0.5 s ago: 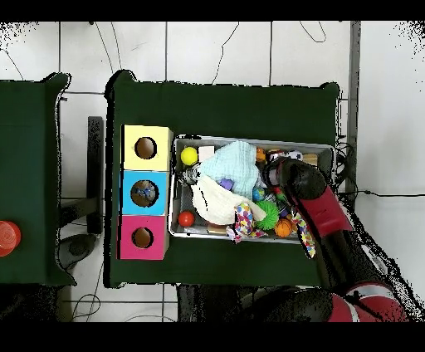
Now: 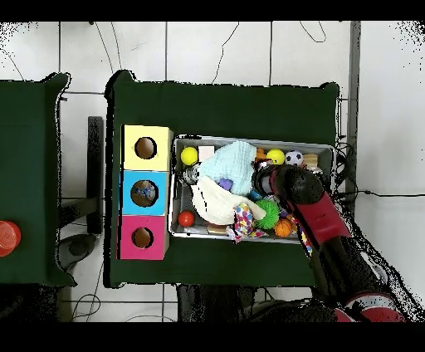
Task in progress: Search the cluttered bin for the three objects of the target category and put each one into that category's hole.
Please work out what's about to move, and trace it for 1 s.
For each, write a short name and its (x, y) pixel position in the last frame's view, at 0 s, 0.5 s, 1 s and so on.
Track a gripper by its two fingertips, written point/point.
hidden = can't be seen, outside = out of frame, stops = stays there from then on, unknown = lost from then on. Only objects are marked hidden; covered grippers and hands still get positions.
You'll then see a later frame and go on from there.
gripper: (256, 167)/(259, 179) (254, 175)/(257, 187) (253, 181)/(255, 189)

